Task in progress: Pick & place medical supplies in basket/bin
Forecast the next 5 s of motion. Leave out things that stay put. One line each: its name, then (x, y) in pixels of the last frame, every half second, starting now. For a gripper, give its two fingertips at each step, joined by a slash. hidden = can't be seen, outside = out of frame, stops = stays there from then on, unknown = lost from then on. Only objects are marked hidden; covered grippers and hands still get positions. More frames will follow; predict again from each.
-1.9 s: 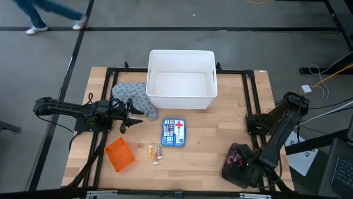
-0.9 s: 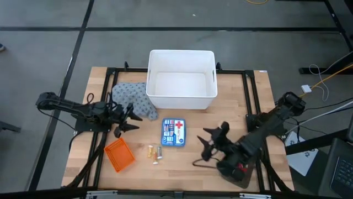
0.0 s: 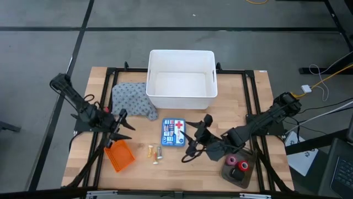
robot's left gripper: (134, 132)/(131, 140) (139, 137)/(137, 146) (145, 151)/(142, 161) (153, 158)/(150, 166) (157, 163)/(153, 170) (158, 161)/(153, 167) (159, 162)/(155, 167) (160, 161)/(156, 165) (158, 158)/(155, 162) (157, 157)/(155, 160) (157, 156)/(156, 158)

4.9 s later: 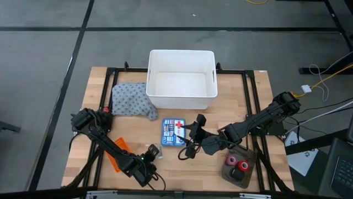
robot's left gripper: (157, 156)/(155, 158) (161, 159)/(160, 161) (150, 142)/(148, 147) (149, 147)/(144, 150) (151, 143)/(145, 146) (151, 145)/(146, 148) (148, 144)/(145, 146) (145, 141)/(143, 143) (130, 150)/(128, 153) (123, 153)/(121, 157) (127, 149)/(122, 156)

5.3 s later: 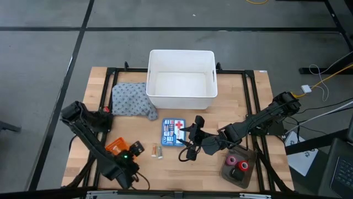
orange pill bottle: (154, 151) hidden hidden hidden hidden hidden hidden hidden hidden hidden (122, 151)
robot's left gripper: (140, 148)/(134, 153) (155, 151)/(150, 154) (156, 152)/(152, 153) (154, 149)/(151, 150) (145, 151)/(142, 153) (124, 155)/(122, 159) (123, 149)/(120, 155) (133, 148)/(129, 154) (153, 150)/(149, 155) (162, 151)/(157, 155) (163, 151)/(158, 154)

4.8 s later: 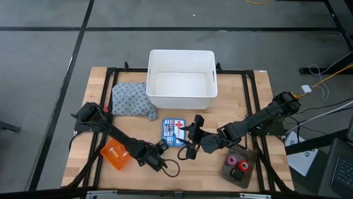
robot's left gripper: (163, 151)/(158, 154) (158, 150)/(155, 153) (138, 153)/(136, 156) (123, 152)/(121, 155) (121, 150)/(119, 154) (123, 146)/(120, 154) (134, 124)/(135, 133) (136, 112)/(138, 121) (135, 110)/(137, 120) (135, 110)/(138, 121) (132, 107)/(136, 117)

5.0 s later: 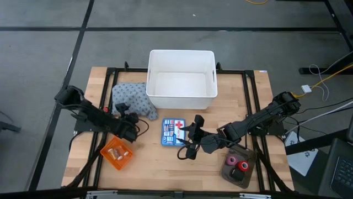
gray patterned cloth: (133, 101) (133, 99) (133, 98) (133, 98) (134, 98) (135, 97) (133, 93) (132, 88) (137, 85) (165, 85) (180, 84)
robot's left gripper: (132, 107)/(136, 117) (132, 102)/(137, 111) (134, 103)/(138, 109) (136, 106)/(136, 106) (135, 104)/(135, 104) (133, 97)/(133, 97) (130, 89)/(130, 89) (124, 81)/(124, 81) (122, 79)/(122, 79) (152, 76)/(152, 76) (172, 53)/(172, 54)

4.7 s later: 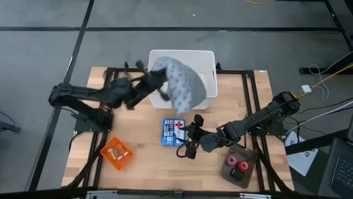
robot's left gripper: (164, 64)/(164, 64) (176, 54)/(176, 54) (178, 65)/(178, 65) (177, 71)/(180, 74) (170, 61)/(174, 69) (140, 94)/(138, 103) (132, 122)/(128, 131) (130, 138)/(125, 145) (126, 151)/(119, 159) (113, 138)/(107, 144) (117, 136)/(111, 142)
robot's right gripper: (177, 138)/(179, 129) (177, 139)/(179, 130) (177, 139)/(179, 130) (177, 139)/(179, 130) (177, 139)/(179, 130) (176, 139)/(178, 131) (176, 149)/(177, 141) (173, 147)/(173, 138) (175, 151)/(174, 141) (203, 150)/(200, 140) (214, 142)/(210, 132)

